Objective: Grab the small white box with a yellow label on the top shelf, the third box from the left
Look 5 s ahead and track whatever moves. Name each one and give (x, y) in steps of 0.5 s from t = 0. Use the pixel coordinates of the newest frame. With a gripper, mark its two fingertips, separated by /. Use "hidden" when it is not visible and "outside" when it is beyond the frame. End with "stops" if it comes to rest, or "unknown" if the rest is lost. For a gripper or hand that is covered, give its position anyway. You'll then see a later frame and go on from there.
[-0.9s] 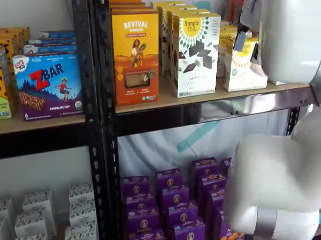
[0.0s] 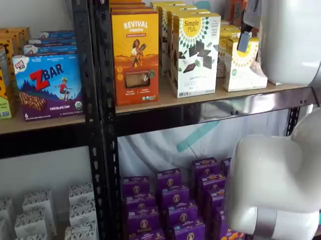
robot gripper: (242, 50)/(261, 62) (239, 45)/(259, 56) (239, 41)/(256, 53) (238, 34)/(252, 49) (236, 25)/(246, 44) (232, 25)/(242, 46) (231, 32)/(243, 49) (232, 36)/(245, 52) (234, 38)/(247, 54) (235, 41)/(249, 56) (235, 42)/(247, 57)

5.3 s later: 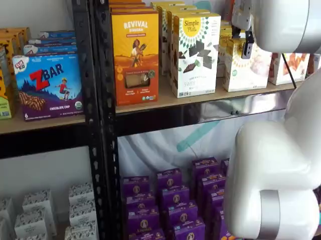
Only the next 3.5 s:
small white box with yellow label: (246, 64) (247, 64) (247, 64) (247, 64) (250, 64) (259, 67) (272, 74) (277, 82)
robot gripper: (235, 43)/(246, 58) (236, 46)/(243, 58) (237, 50)/(242, 58) (238, 53)/(242, 57) (241, 52)/(244, 56) (249, 54)/(252, 58) (261, 59)/(265, 64) (267, 66)/(271, 70)

